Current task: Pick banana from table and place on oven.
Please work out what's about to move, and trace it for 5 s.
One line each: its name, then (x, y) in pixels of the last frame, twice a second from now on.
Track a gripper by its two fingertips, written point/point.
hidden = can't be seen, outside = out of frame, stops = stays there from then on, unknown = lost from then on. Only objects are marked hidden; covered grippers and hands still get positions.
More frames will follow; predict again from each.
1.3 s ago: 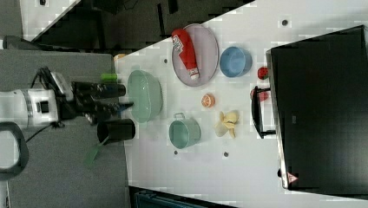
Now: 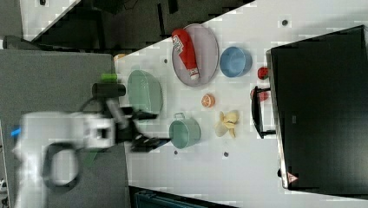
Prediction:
peeled toy banana: (227, 123) (227, 123) (227, 123) (225, 122) (223, 121) (207, 116) (170, 116) (185, 119) (246, 123) (304, 126) (308, 122)
black two-finger gripper: (158, 116)/(171, 140) (181, 111)/(194, 132) (202, 107)/(216, 125) (208, 113)/(220, 127) (214, 119)/(224, 129) (202, 116)/(210, 124) (165, 116)/(173, 123) (180, 119)/(188, 128) (240, 123)/(248, 134) (298, 127)/(306, 139) (302, 121)/(313, 132)

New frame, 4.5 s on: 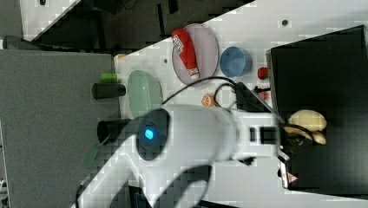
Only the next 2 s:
peeled toy banana: (304, 126) (307, 122) (312, 120) (318, 119) (319, 119)
black two-finger gripper: (298, 128)/(305, 139) (302, 121)/(313, 133) (268, 121)/(284, 138) (204, 125)/(227, 153) (129, 118)/(145, 149)

